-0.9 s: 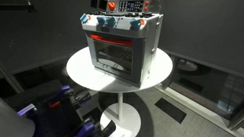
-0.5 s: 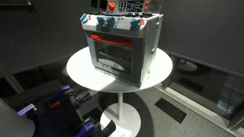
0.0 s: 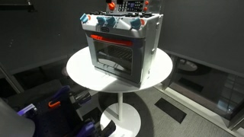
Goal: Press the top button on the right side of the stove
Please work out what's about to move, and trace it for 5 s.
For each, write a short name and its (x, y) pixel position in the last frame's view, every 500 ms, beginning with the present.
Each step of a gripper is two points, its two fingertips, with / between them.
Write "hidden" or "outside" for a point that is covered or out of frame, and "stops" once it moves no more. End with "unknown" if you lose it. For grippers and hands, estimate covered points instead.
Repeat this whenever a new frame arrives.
black robot gripper: (109, 3)/(120, 5) outside outside outside (145, 3)/(158, 4) (146, 4)/(159, 4) (145, 4)/(158, 4) (143, 2)/(156, 3) outside outside outside

